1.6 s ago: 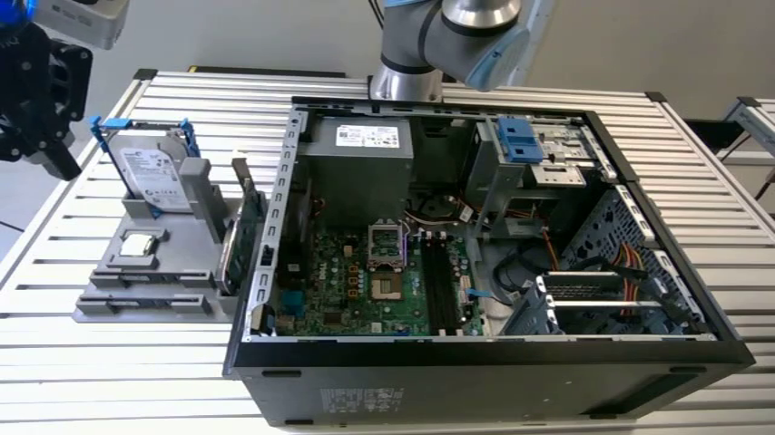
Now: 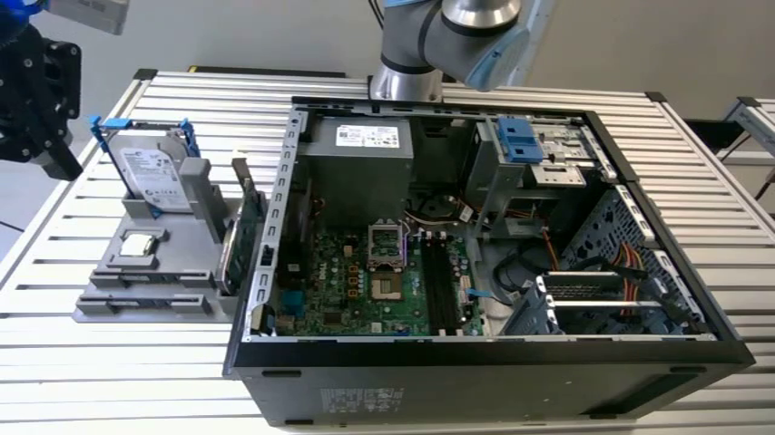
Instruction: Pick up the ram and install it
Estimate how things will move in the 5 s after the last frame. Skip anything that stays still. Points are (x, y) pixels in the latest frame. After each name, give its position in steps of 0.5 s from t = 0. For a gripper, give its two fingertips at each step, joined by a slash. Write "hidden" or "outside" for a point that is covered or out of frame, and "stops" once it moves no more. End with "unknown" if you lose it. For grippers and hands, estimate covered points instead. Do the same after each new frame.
gripper: (68, 172)/(68, 172) (67, 173)/(67, 173) (67, 173)/(67, 173) (67, 173)/(67, 173) (67, 173)/(67, 173) (67, 173)/(67, 173) (77, 130)/(38, 200) stops

